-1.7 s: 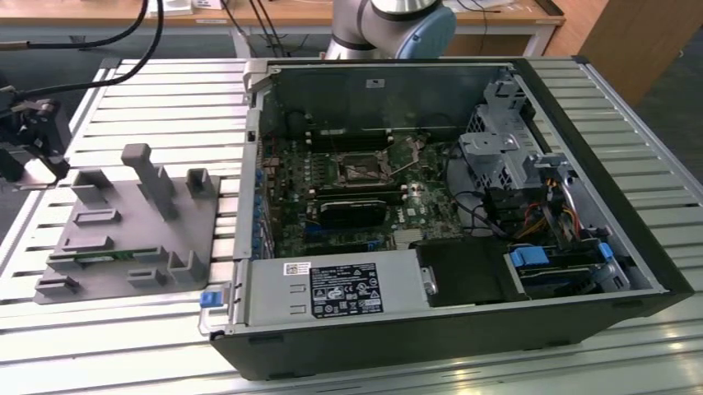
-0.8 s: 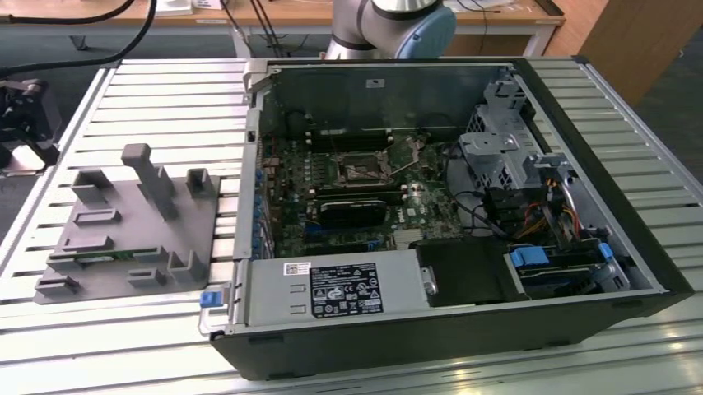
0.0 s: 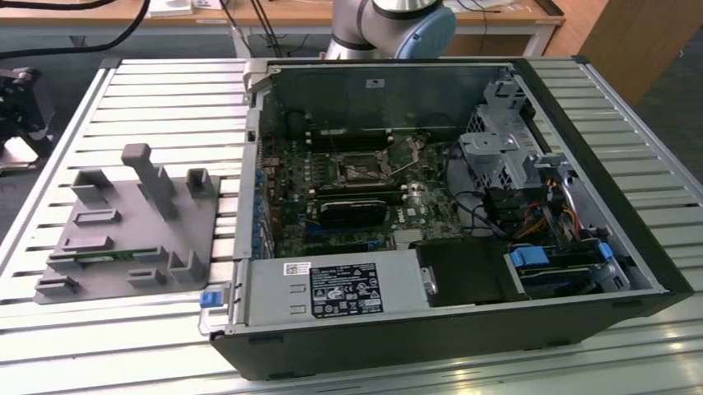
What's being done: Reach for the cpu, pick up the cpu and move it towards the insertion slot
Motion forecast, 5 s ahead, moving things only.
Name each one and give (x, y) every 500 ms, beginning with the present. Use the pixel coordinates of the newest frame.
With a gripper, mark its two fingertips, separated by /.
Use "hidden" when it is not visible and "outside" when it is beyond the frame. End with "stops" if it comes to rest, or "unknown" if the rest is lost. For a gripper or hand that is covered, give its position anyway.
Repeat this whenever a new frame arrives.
square silver CPU: (16, 153) (13, 148) (9, 144) hidden hidden hidden hidden hidden hidden (0, 98) (0, 94)
black two-finger gripper: (0, 157)/(45, 153) (0, 152)/(42, 148) (0, 148)/(38, 144) (0, 140)/(32, 136) (0, 132)/(26, 127) (0, 123)/(20, 119) (0, 115)/(13, 110) (0, 106)/(6, 102) (0, 101)/(6, 97) (0, 101)/(17, 97) (0, 97)/(21, 93)

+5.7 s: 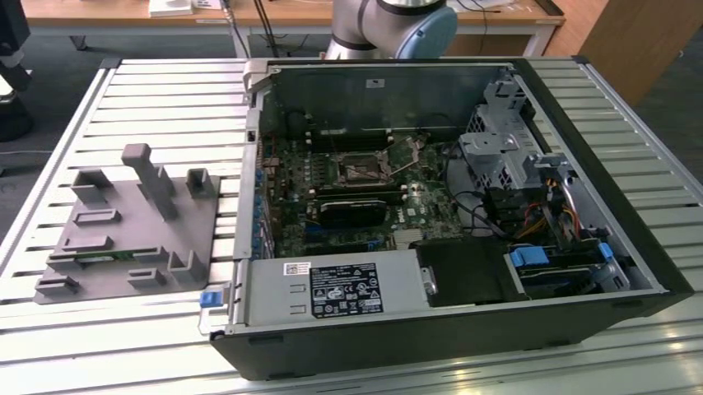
square silver CPU: (0, 88) (4, 87) (11, 87) (16, 87) (24, 87) (32, 87) (39, 86) (45, 86) (52, 86) (58, 86) (64, 86)
black two-finger gripper: (0, 91)/(24, 87) (0, 91)/(31, 87) (0, 91)/(38, 87) (0, 91)/(45, 87) (2, 90)/(54, 87) (7, 90)/(63, 87) (13, 89)/(69, 87) (20, 89)/(76, 87) (27, 89)/(82, 87) (33, 89)/(88, 87) (39, 89)/(94, 87)

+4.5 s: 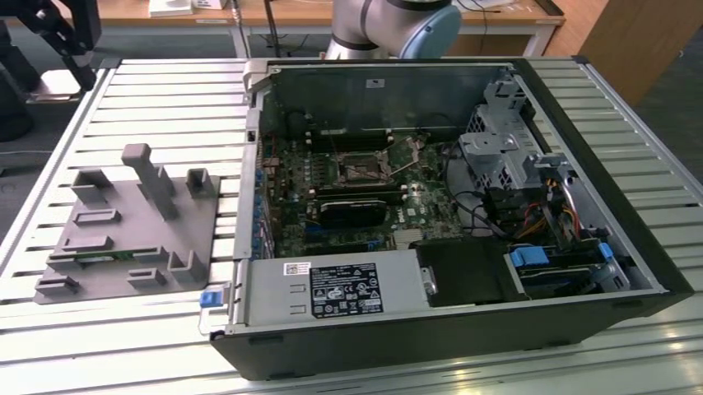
square silver CPU: (58, 86) (64, 86) (70, 86) (76, 85) (83, 84) (89, 84) (95, 84) (101, 84) (107, 84) (113, 83) (120, 83)
black two-finger gripper: (33, 89)/(88, 87) (39, 89)/(94, 87) (45, 89)/(100, 87) (51, 89)/(107, 86) (57, 88)/(112, 86) (63, 88)/(118, 86) (70, 88)/(123, 86) (76, 88)/(129, 86) (82, 88)/(135, 86) (89, 88)/(142, 86) (94, 88)/(148, 86)

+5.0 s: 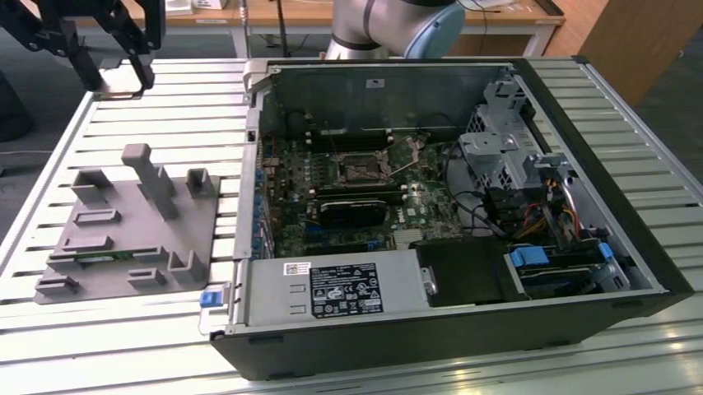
square silver CPU: (120, 83) (126, 83) (134, 82) (146, 81) (158, 81) (169, 80) (176, 80) (184, 79) (191, 79) (198, 79) (221, 74)
black two-finger gripper: (94, 88)/(148, 86) (101, 88)/(154, 86) (109, 87)/(163, 85) (122, 86)/(175, 85) (134, 86)/(187, 84) (144, 85)/(197, 83) (151, 84)/(203, 82) (160, 84)/(211, 82) (168, 84)/(218, 82) (175, 84)/(225, 82) (197, 80)/(247, 78)

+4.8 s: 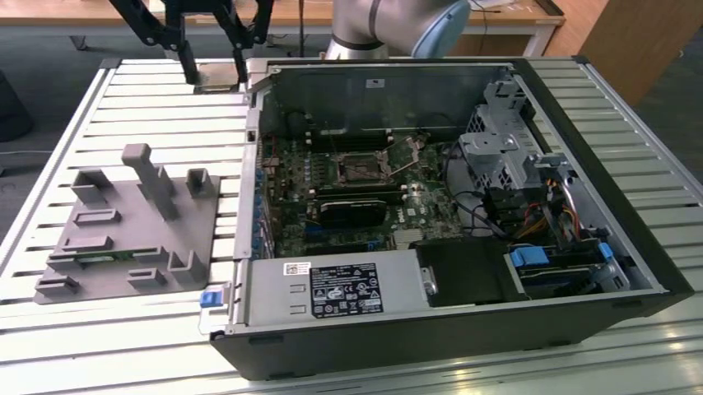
square silver CPU: (216, 77) (227, 71) (237, 64) (252, 59) (267, 55) (283, 54) (299, 53) (316, 52) (332, 50) (343, 50) (355, 50)
black two-finger gripper: (193, 82)/(243, 80) (204, 75)/(252, 74) (215, 68)/(263, 67) (229, 63)/(276, 62) (244, 60)/(290, 59) (261, 59)/(306, 58) (277, 58)/(322, 57) (294, 57)/(338, 56) (311, 56)/(354, 55) (322, 55)/(365, 54) (334, 54)/(377, 53)

